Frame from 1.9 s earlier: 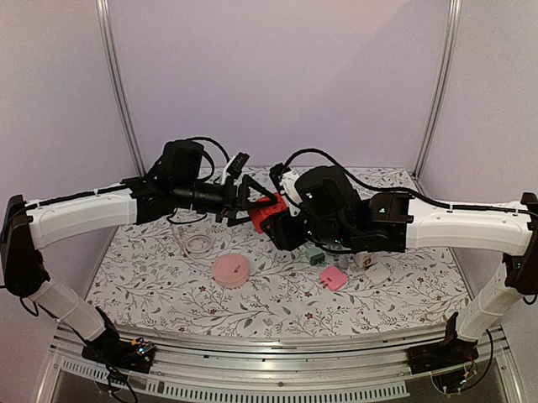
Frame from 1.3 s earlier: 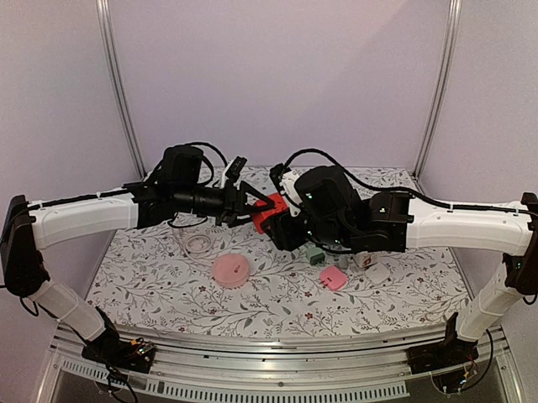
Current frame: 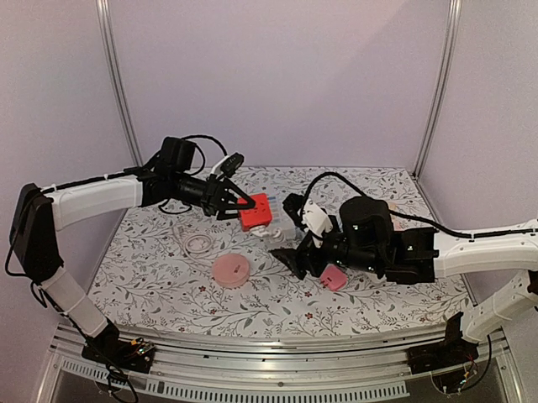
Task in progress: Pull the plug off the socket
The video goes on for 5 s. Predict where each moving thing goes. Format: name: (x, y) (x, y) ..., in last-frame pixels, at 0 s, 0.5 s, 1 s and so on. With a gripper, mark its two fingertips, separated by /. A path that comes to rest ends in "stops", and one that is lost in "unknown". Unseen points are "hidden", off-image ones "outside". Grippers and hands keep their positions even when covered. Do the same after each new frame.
red cube socket: (255, 212) (259, 221) (257, 222) (256, 223) (253, 222) (249, 219) stops
white plug with bundled cord: (268, 233) (270, 244) (268, 246) (266, 247) (264, 246) (260, 243) stops
robot's left gripper: (252, 213)/(254, 205) (257, 222)/(257, 215) (256, 223)/(256, 216) (255, 223)/(256, 216) (252, 219)/(253, 213) (245, 217)/(248, 211) (246, 217)/(247, 211) (256, 217)/(255, 215) (254, 216)/(255, 213) (243, 212)/(245, 208) (243, 212)/(244, 207)
robot's right gripper: (273, 252)/(295, 224) (269, 256)/(285, 228) (265, 253)/(272, 240) (265, 254)/(267, 250) (263, 253)/(266, 249) (256, 253)/(259, 249) (256, 253)/(259, 250) (266, 251)/(268, 247) (264, 255)/(267, 251) (253, 252)/(256, 249) (252, 251)/(256, 248)

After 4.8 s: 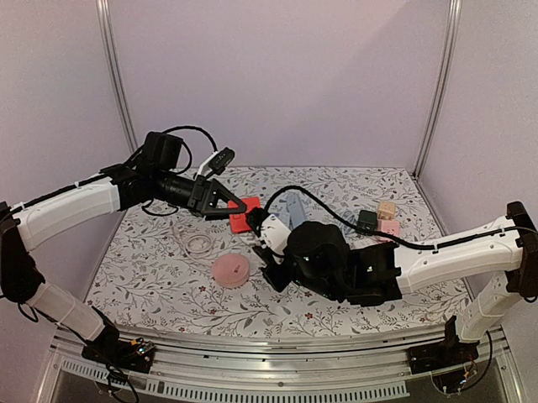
red cube socket: (245, 215) (253, 216) (259, 218) (264, 222) (250, 221) (251, 220) (259, 212) (267, 218) (263, 217) (252, 214) (247, 212)
white plug with bundled cord: (256, 241) (263, 241) (269, 243) (274, 248) (261, 246) (262, 245) (269, 238) (276, 245) (273, 243) (263, 239) (258, 238)
robot's left gripper: (243, 211)/(245, 207) (249, 214)/(250, 211) (263, 216)/(262, 217) (265, 216)/(264, 218) (248, 218)/(250, 213) (249, 219)/(251, 214) (258, 211)/(258, 209) (268, 217)/(267, 217) (261, 212)/(262, 211) (249, 213)/(250, 208) (246, 210)/(249, 205)
robot's right gripper: (252, 251)/(256, 248) (260, 250)/(263, 247) (272, 250)/(275, 247) (274, 253)/(277, 249) (255, 259)/(257, 256) (256, 257)/(259, 254) (270, 244)/(272, 240) (278, 249)/(280, 246) (276, 248)/(278, 244) (259, 253)/(261, 250) (252, 255)/(265, 240)

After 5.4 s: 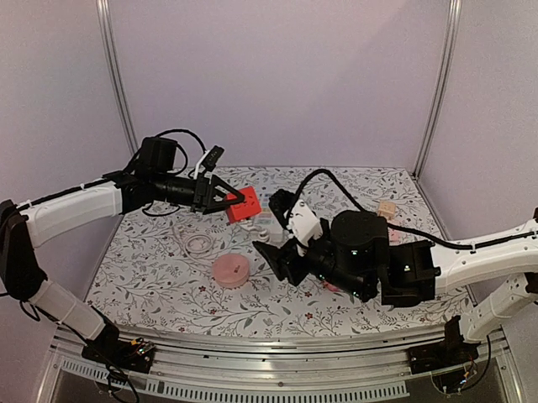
red cube socket: (243, 204) (242, 202) (243, 201) (242, 203) (250, 206) (250, 206) (248, 206) (246, 206) (243, 203) (232, 192) (228, 189)
robot's left gripper: (237, 203)/(243, 198) (236, 200)/(242, 195) (237, 200)/(243, 195) (236, 202)/(243, 198) (243, 205)/(248, 200) (244, 205)/(249, 200) (242, 202)/(248, 198) (240, 204)/(246, 199) (237, 201)/(243, 196) (224, 190)/(233, 186) (220, 188)/(229, 184)
robot's right gripper: (254, 245)/(277, 222) (237, 241)/(261, 218) (239, 229)/(255, 215) (244, 227)/(251, 219) (249, 235)/(255, 225) (251, 233)/(258, 224) (249, 233)/(257, 225) (245, 238)/(251, 229) (246, 250)/(250, 240) (263, 248)/(270, 239) (271, 271)/(278, 265)

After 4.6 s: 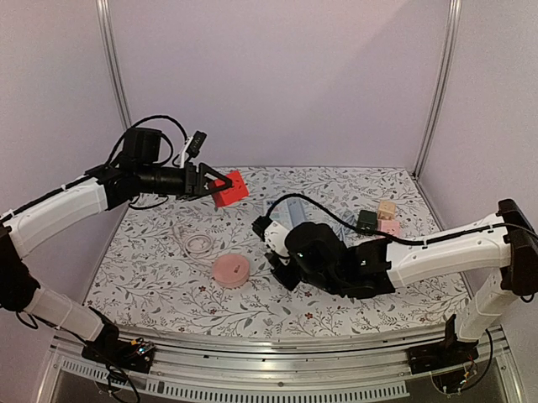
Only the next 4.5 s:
red cube socket: (229, 189) (228, 189) (228, 190) (225, 211) (218, 229) (218, 235) (222, 238) stops
robot's left gripper: (221, 187)/(230, 183) (220, 188)/(229, 184) (220, 188)/(229, 184) (217, 209)/(230, 207) (210, 227)/(225, 229) (211, 231)/(226, 233) (208, 230)/(231, 234) (194, 206)/(220, 206) (136, 199)/(162, 188) (122, 214)/(149, 208)
robot's right gripper: (267, 255)/(275, 247) (271, 275)/(279, 268) (270, 281)/(288, 267) (275, 263)/(308, 241) (306, 239)/(342, 227) (330, 237)/(367, 230) (346, 235)/(383, 231) (356, 231)/(390, 228) (407, 210)/(437, 217) (426, 218)/(455, 226)

